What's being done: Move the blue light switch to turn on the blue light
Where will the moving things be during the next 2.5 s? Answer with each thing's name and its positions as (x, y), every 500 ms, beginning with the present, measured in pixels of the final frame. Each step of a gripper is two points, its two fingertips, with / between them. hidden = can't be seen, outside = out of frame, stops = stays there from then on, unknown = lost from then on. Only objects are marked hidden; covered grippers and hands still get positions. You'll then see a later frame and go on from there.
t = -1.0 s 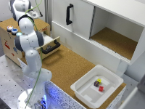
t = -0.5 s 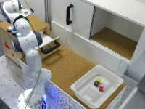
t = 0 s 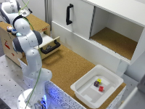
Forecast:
gripper: (17, 21)/(12, 23) (15, 23)/(14, 23) (15, 24)/(15, 24) (15, 25)/(15, 25) stops

